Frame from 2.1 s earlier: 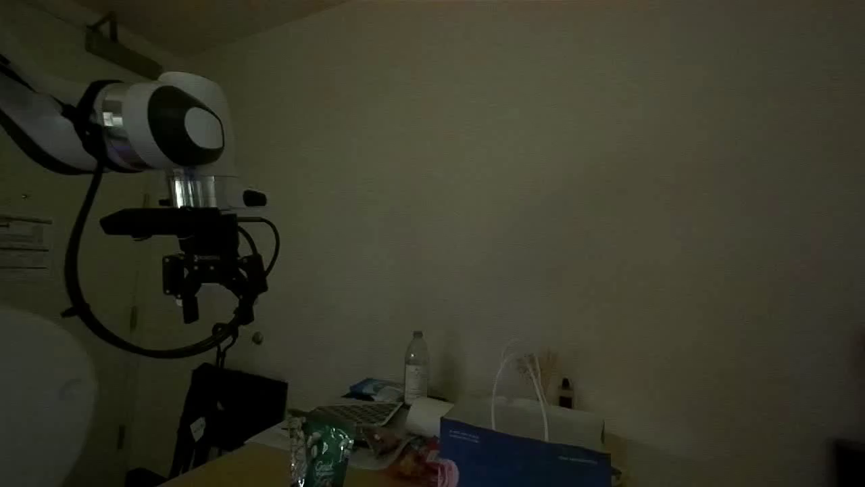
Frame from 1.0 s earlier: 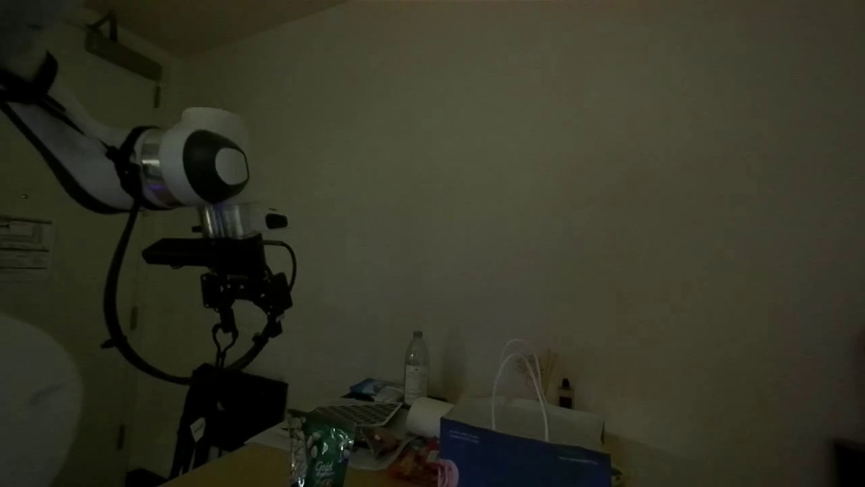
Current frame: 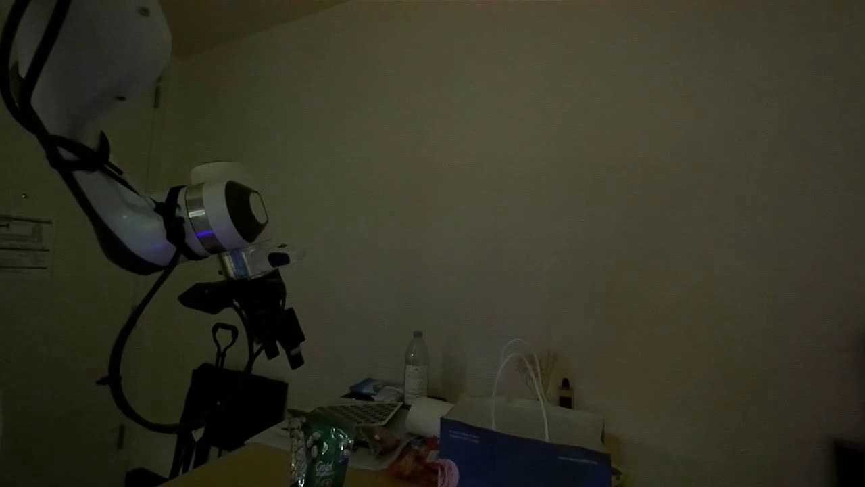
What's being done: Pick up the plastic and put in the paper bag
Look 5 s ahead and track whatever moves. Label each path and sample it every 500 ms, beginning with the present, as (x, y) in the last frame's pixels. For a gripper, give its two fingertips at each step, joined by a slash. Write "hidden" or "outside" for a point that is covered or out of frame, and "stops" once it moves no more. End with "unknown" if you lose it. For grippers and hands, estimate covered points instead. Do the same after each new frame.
gripper: (297, 365)/(275, 357) (285, 378)/(271, 371) (283, 389)/(279, 376) (290, 392)/(295, 376) (304, 404)/(306, 389) (310, 410)/(310, 395) (322, 421)/(322, 406) (339, 444)/(340, 430) (347, 450)/(348, 443) (344, 404)/(344, 404) (342, 393)/(343, 390)

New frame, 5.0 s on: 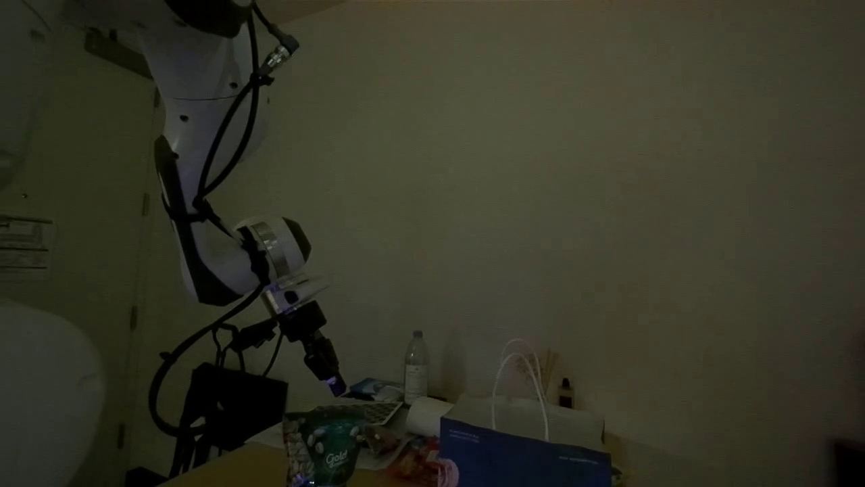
gripper: (342, 393)/(343, 390) (323, 437)/(333, 425) (322, 435)/(332, 420) (320, 394)/(325, 382) (322, 403)/(319, 393) (344, 418)/(334, 411) (324, 427)/(308, 420) (293, 445)/(273, 442) (313, 447)/(293, 446) (324, 470)/(304, 468) (322, 473)/(310, 470)

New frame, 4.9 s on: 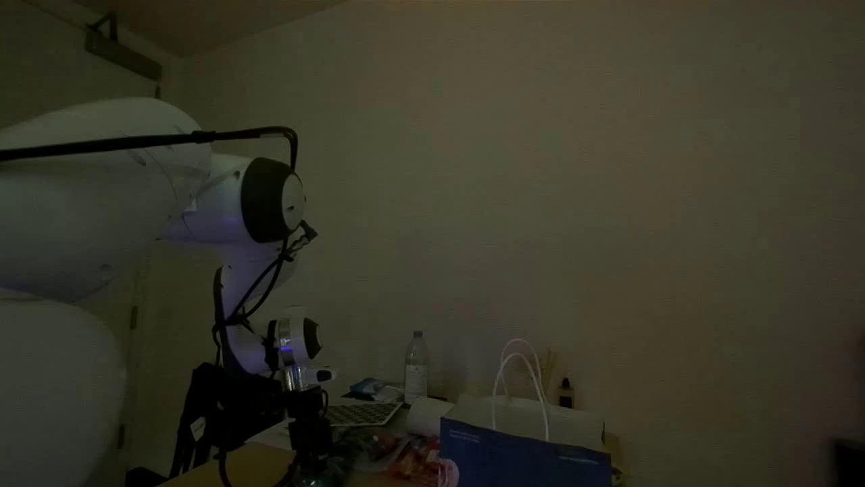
green plastic snack pouch: (323, 468) (320, 466) (310, 447) (302, 420) (299, 418) (320, 391) (341, 365) (343, 361) (348, 361) (387, 349) (428, 320)
gripper: (323, 473)/(308, 470) (320, 469)/(315, 468) (307, 452)/(305, 452) (300, 407)/(299, 407) (298, 417)/(298, 417) (320, 388)/(320, 387) (338, 363)/(340, 362) (338, 365)/(341, 363) (340, 366)/(343, 364) (382, 349)/(386, 346) (421, 323)/(426, 321)

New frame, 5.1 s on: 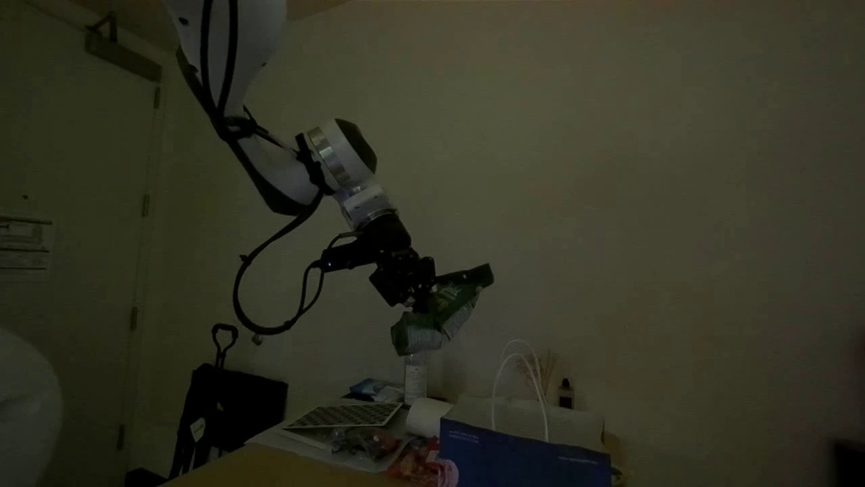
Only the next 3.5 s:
green plastic snack pouch: (439, 311) (455, 326) (475, 343) (494, 352) (506, 355) (515, 358) hidden hidden
gripper: (429, 316)/(435, 313) (444, 325)/(451, 322) (462, 351)/(470, 347) (476, 355)/(484, 350) (479, 356)/(486, 352) (507, 365)/(515, 360) (510, 384)/(535, 373) (498, 351)/(542, 330)

